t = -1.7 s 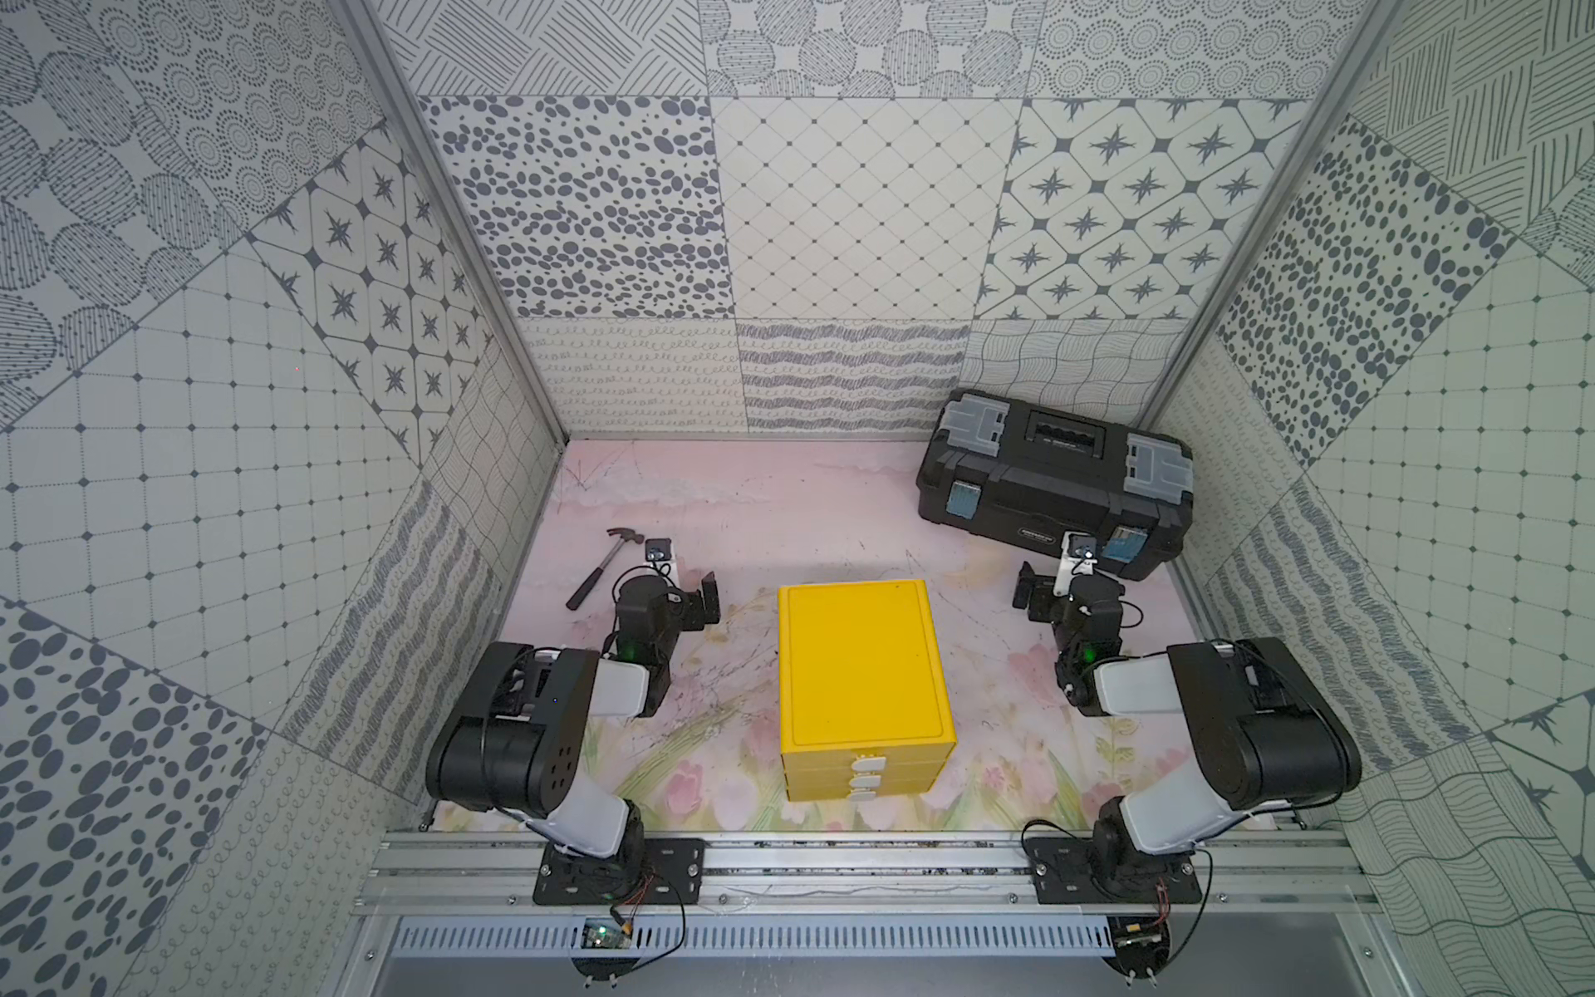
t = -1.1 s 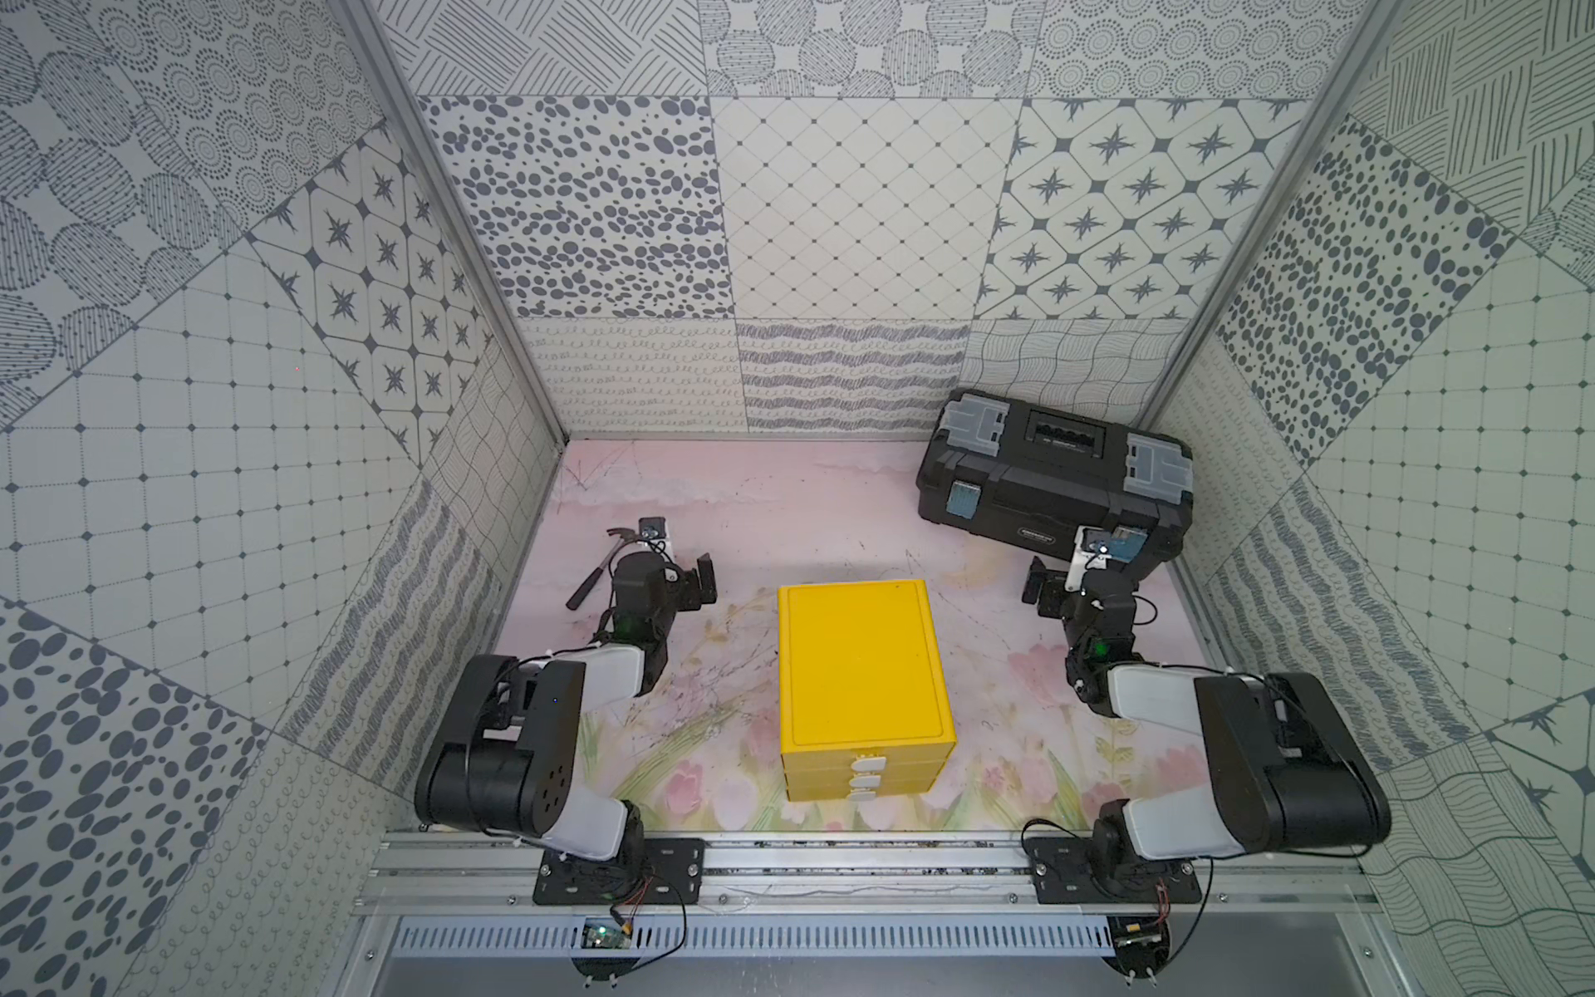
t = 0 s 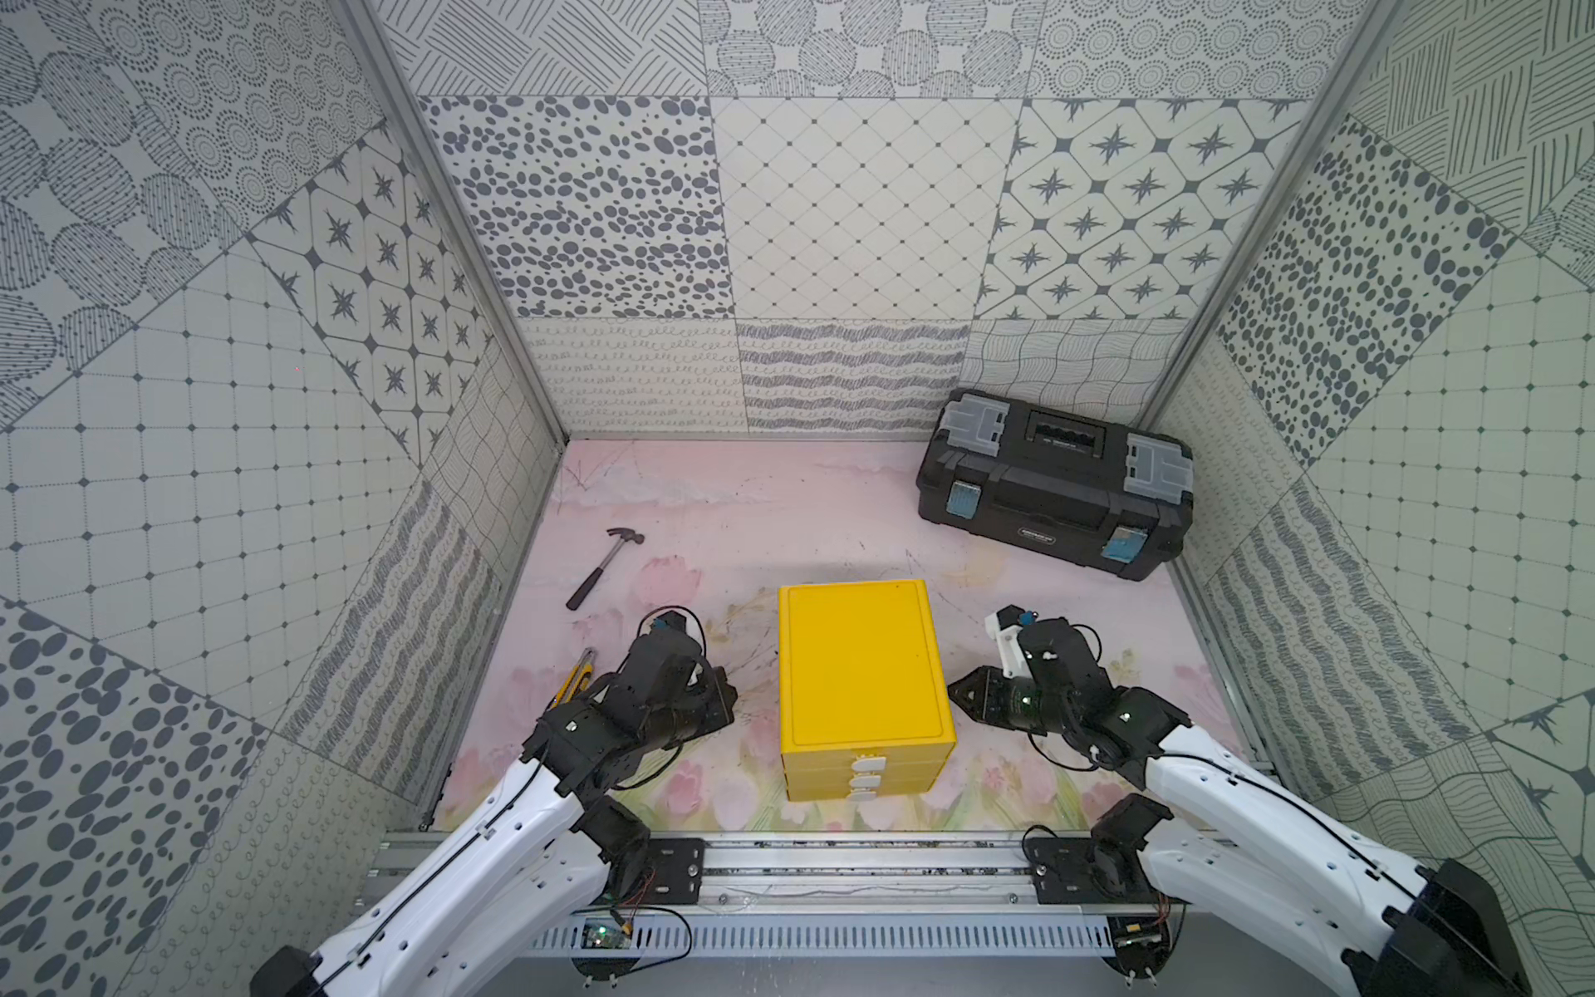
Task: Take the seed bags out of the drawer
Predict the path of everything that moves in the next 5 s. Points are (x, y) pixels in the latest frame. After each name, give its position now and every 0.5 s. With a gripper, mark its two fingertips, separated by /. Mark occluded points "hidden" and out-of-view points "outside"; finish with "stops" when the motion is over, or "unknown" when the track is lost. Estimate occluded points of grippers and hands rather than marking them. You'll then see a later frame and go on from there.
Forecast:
yellow drawer cabinet: (862, 688) (862, 688) (850, 683) (837, 660) (833, 624) (832, 616) (832, 616) (832, 616) (848, 612) (844, 597) (817, 577)
yellow drawer: (862, 680) (862, 680) (850, 673) (837, 648) (833, 607) (832, 598) (832, 598) (832, 598) (850, 594) (845, 579) (817, 559)
yellow drawer: (860, 700) (860, 700) (850, 693) (837, 670) (833, 632) (832, 623) (832, 623) (832, 623) (848, 619) (842, 604) (815, 585)
robot's left gripper: (734, 692)/(734, 692) (753, 711)/(754, 711) (760, 698)/(765, 696) (736, 695)/(747, 691) (732, 659)/(743, 655) (715, 613)/(730, 603) (687, 554)/(700, 543) (727, 538)/(736, 529) (746, 555)/(755, 548) (751, 612)/(761, 605) (713, 641)/(726, 633)
robot's right gripper: (948, 691)/(958, 694) (921, 682)/(932, 684) (906, 663)/(918, 664) (893, 634)/(905, 635) (886, 591)/(897, 594) (909, 578)/(922, 581) (951, 669)/(958, 670) (915, 694)/(920, 695) (911, 670)/(916, 670) (919, 647)/(930, 648) (889, 597)/(912, 599)

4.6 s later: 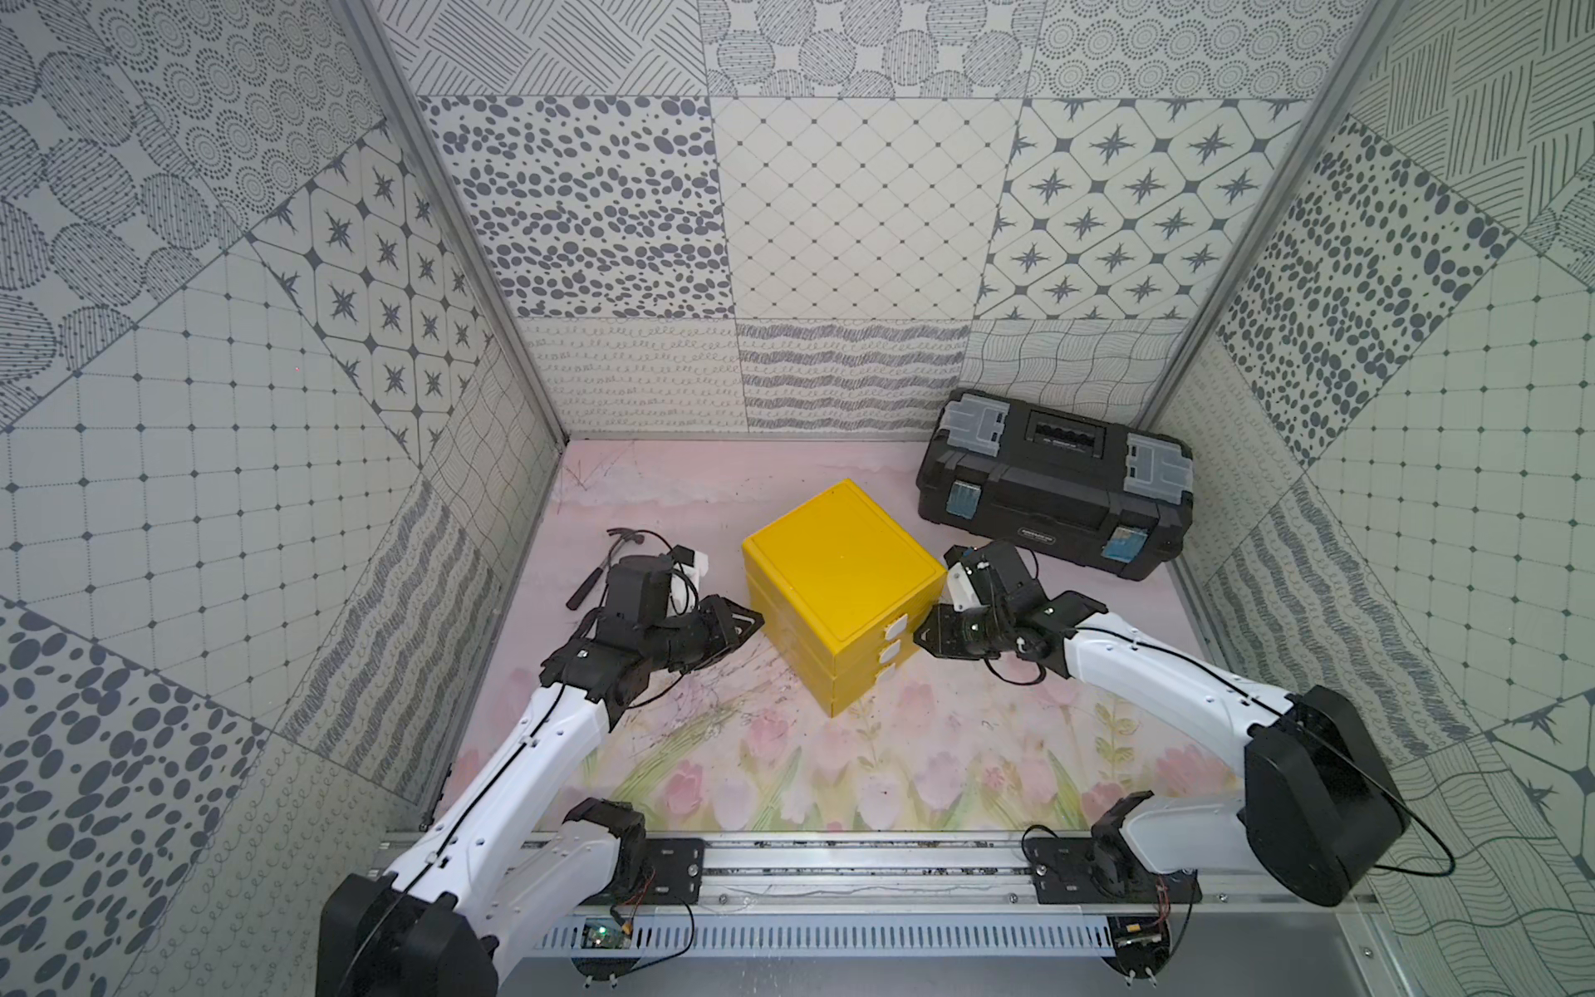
yellow drawer cabinet: (842, 593) (810, 572) (778, 552) (765, 543) (783, 548) (790, 551) stops
yellow drawer: (842, 576) (810, 555) (778, 534) (765, 526) (783, 531) (790, 533) (791, 532) (792, 531) (796, 529) (841, 528) (874, 528)
yellow drawer: (840, 601) (809, 581) (778, 561) (765, 553) (783, 558) (790, 561) stops
robot's left gripper: (751, 623)/(761, 617) (700, 637)/(714, 629) (668, 585)/(690, 572) (640, 530)/(654, 517) (693, 544)/(704, 534) (681, 539)/(704, 520) (699, 516)/(725, 499) (719, 524)/(738, 514) stops
robot's right gripper: (915, 637)/(926, 639) (881, 586)/(904, 588) (847, 547)/(873, 553) (875, 540)/(899, 551) (885, 538)/(907, 549) (894, 530)/(916, 543) (869, 521)/(891, 534) (864, 522)/(884, 534) (870, 517)/(875, 520) (912, 518)/(914, 519) (952, 521)/(954, 523)

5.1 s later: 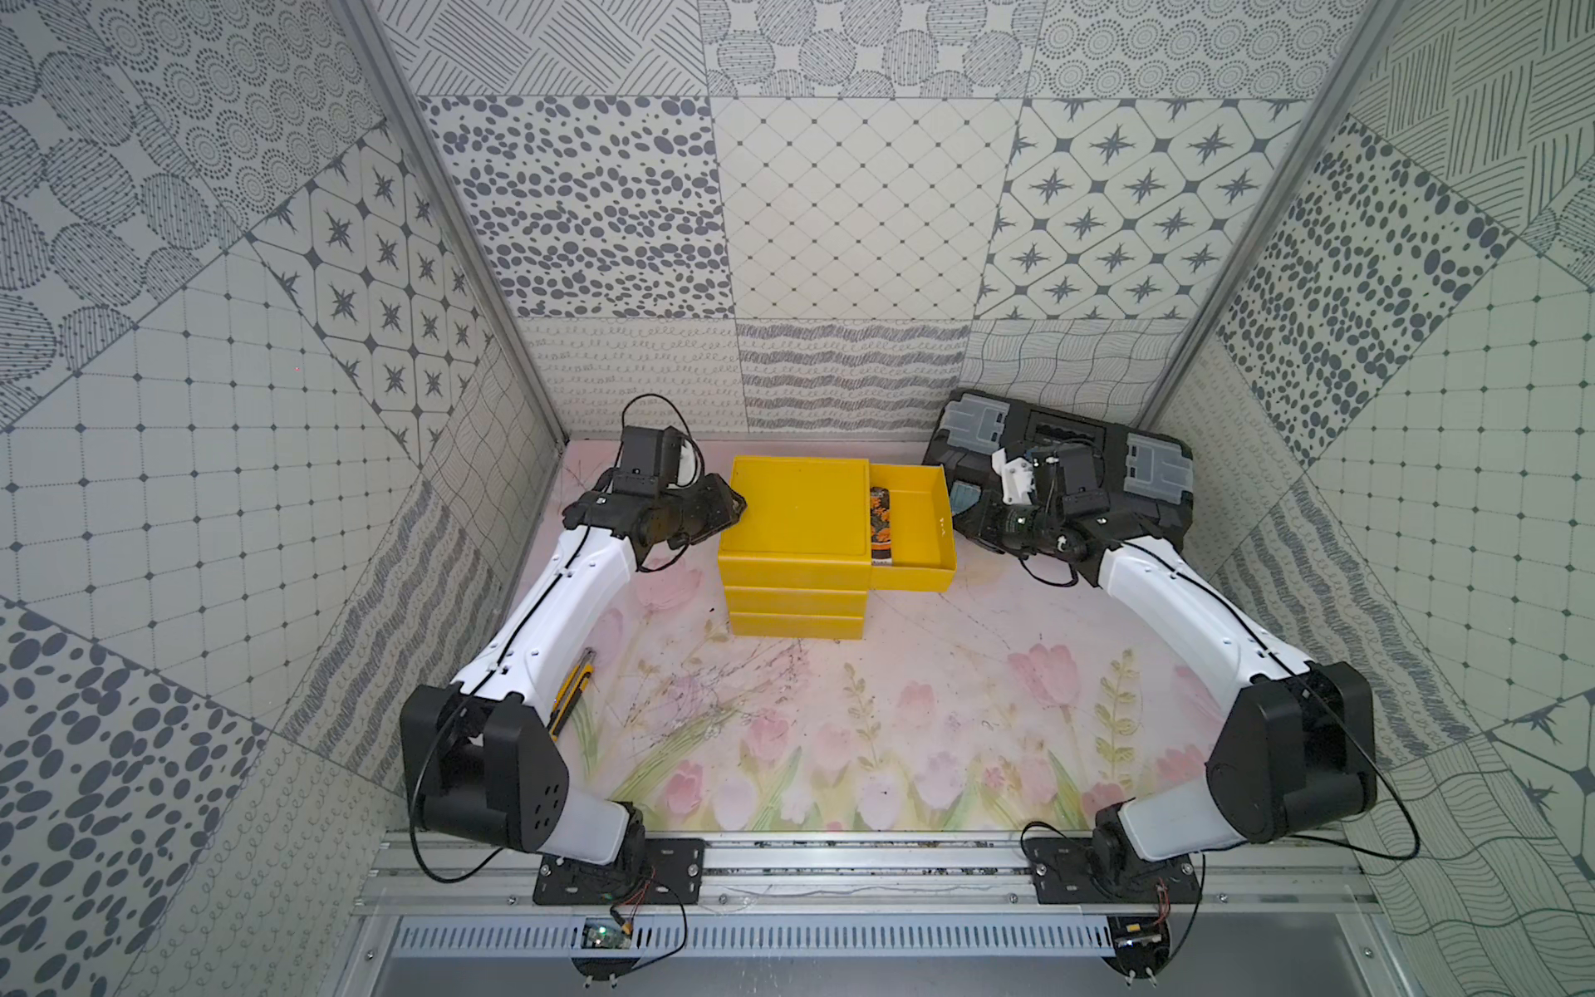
orange flower seed bag: (855, 533) (857, 533) (860, 533) (860, 533) (860, 533) (860, 533) (868, 523) (933, 532) (1013, 545) (1028, 611) (1014, 633)
robot's right gripper: (953, 521)/(955, 523) (958, 505)/(981, 515) (895, 480)/(916, 485) (889, 491)/(911, 498) (881, 499)/(902, 505) (884, 505)/(892, 508) (888, 491)/(890, 491) (930, 455)/(931, 455) (1054, 466)/(1055, 467) (1058, 586)/(1059, 587) (1043, 598)/(1044, 598)

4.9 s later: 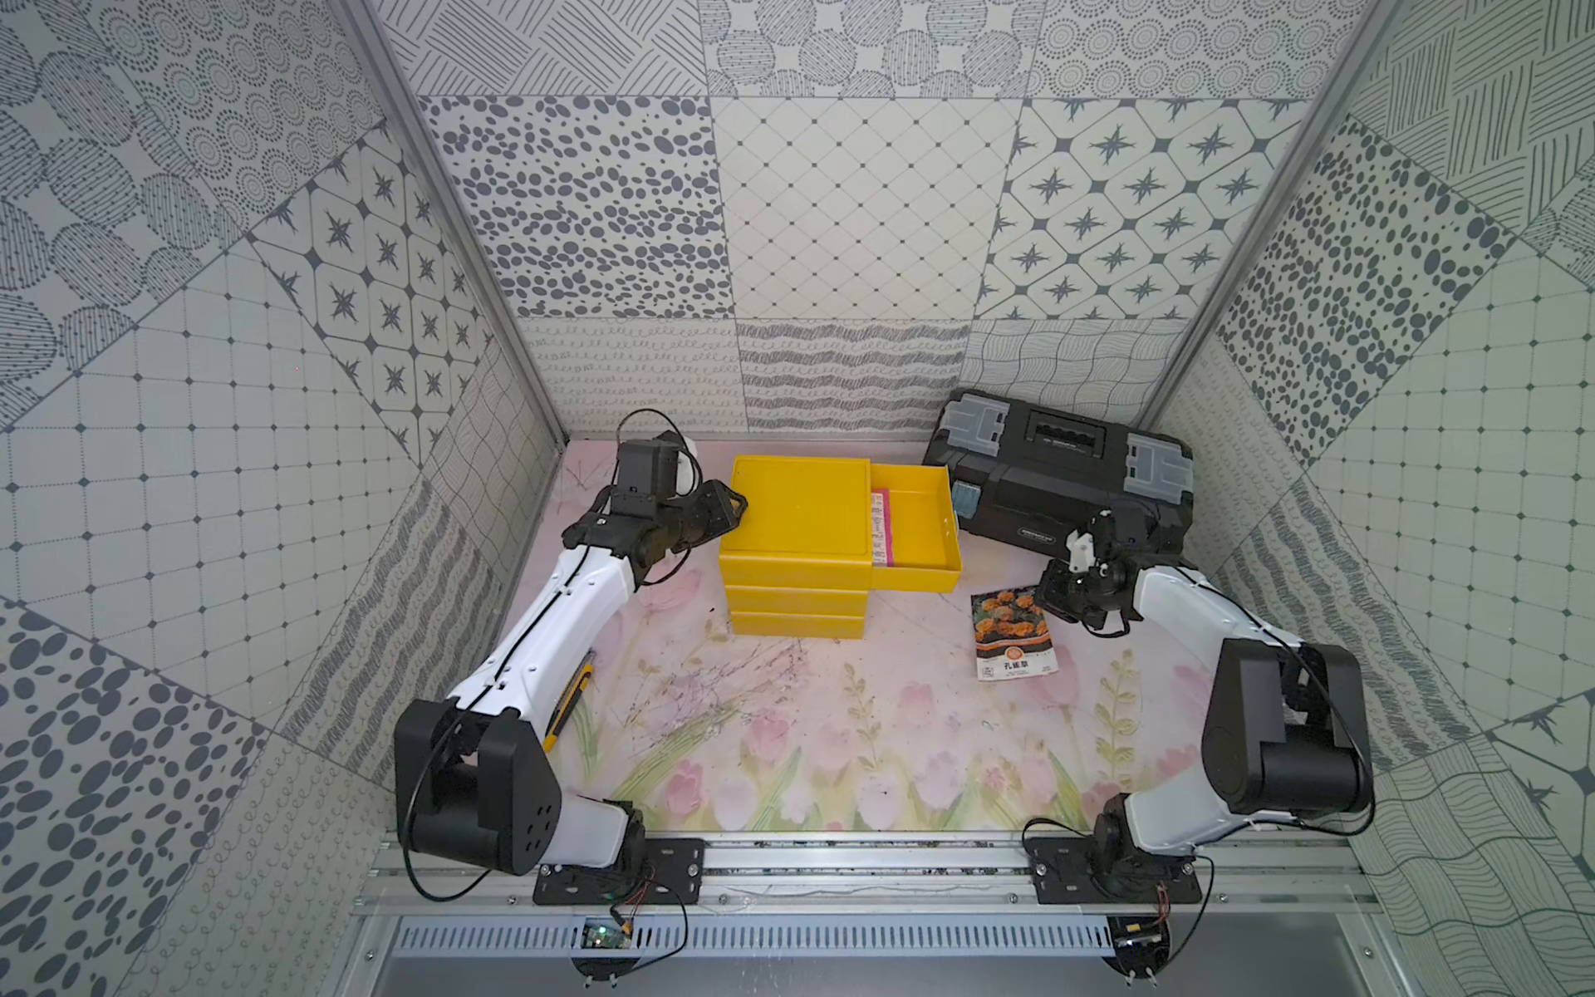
pink seed bag: (857, 533) (857, 533) (857, 533) (857, 533) (857, 533) (857, 533) (855, 533) (867, 526) (905, 515) (976, 505) (1058, 512)
robot's right gripper: (1038, 601)/(1039, 601) (1044, 587)/(1067, 595) (1009, 503)/(1037, 509) (897, 502)/(920, 503) (879, 515)/(903, 516) (870, 511)/(891, 513) (877, 508)/(878, 509) (887, 495)/(888, 496) (920, 484)/(921, 485) (1001, 461)/(1002, 461) (1103, 472)/(1104, 472)

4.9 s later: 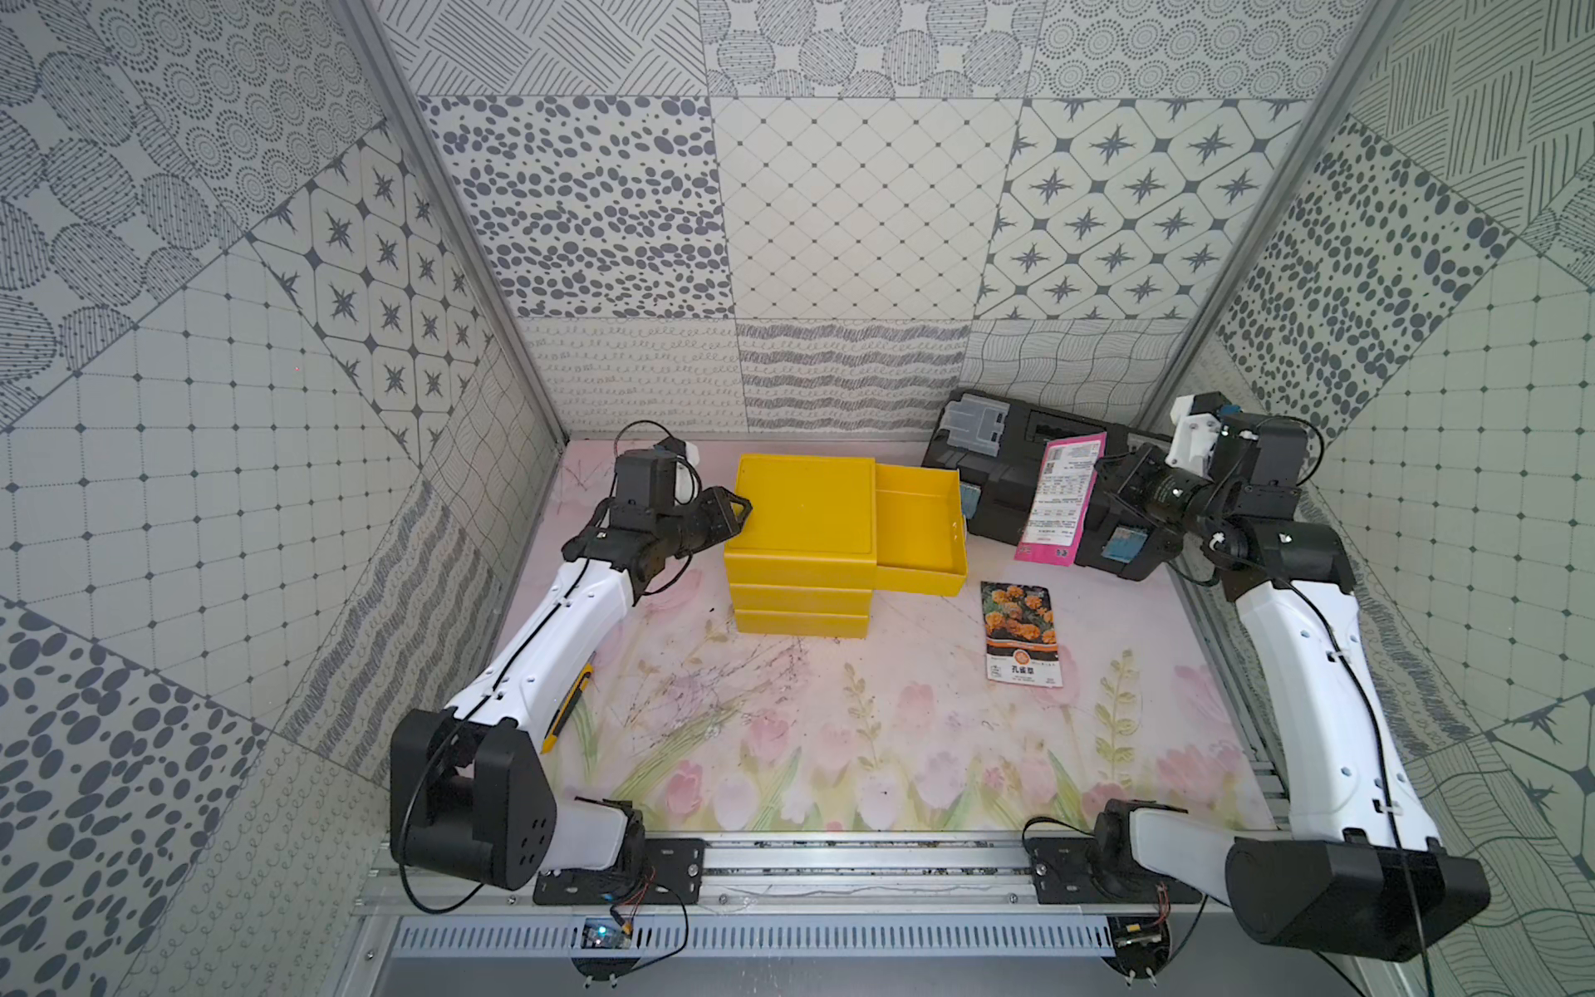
yellow drawer: (892, 528) (892, 528) (892, 528) (892, 528) (885, 528) (847, 527) (810, 526) stops
pink seed bag: (1062, 498) (1036, 584) (1020, 624) stops
robot's right gripper: (1096, 464)/(1097, 464) (1060, 563)/(1061, 564) (1060, 595)/(1061, 596) (1045, 584)/(1065, 594) (979, 536)/(1001, 548) (938, 523)/(958, 535) (879, 523)/(897, 534) (890, 519)/(907, 531) (899, 531)/(915, 542) (876, 546)/(892, 556) (874, 541)/(890, 550)

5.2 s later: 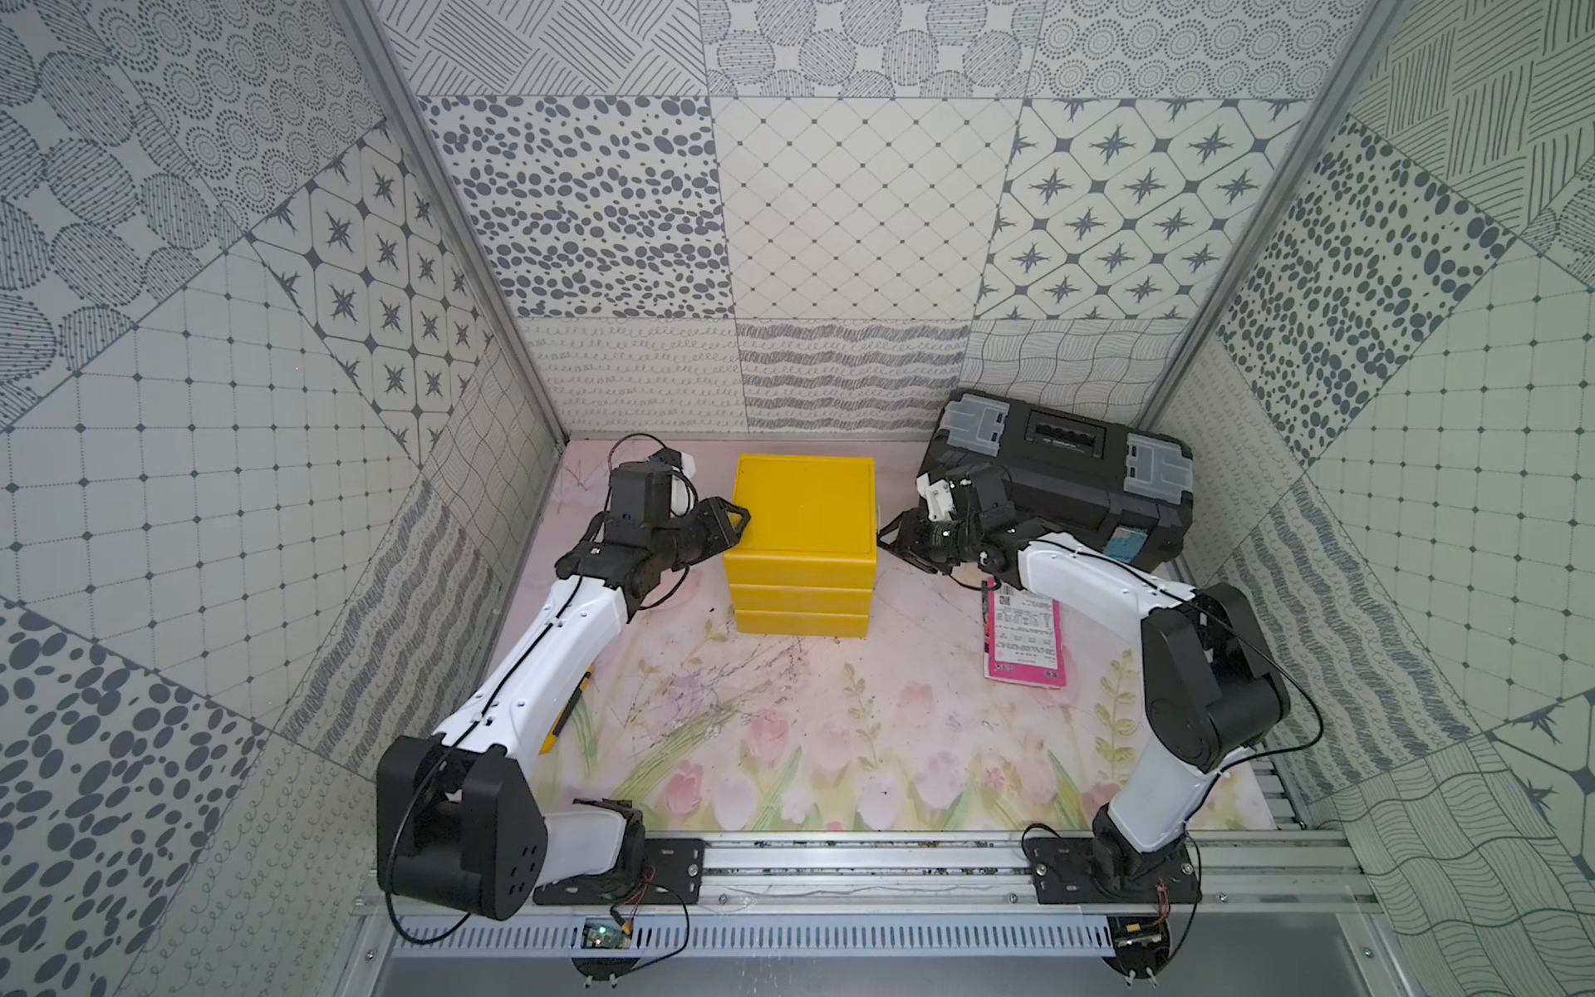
yellow drawer: (802, 553) (802, 553) (809, 553) (852, 552) (888, 553) stops
robot's right gripper: (872, 540)/(888, 549) (871, 539)/(884, 545) (881, 537)/(883, 538) (925, 534)/(926, 534) (974, 538)/(976, 538) (970, 536)/(983, 542) (937, 509)/(959, 515) (892, 531)/(914, 536) (890, 542)/(911, 547) (892, 542)/(899, 545) (894, 535)/(895, 535)

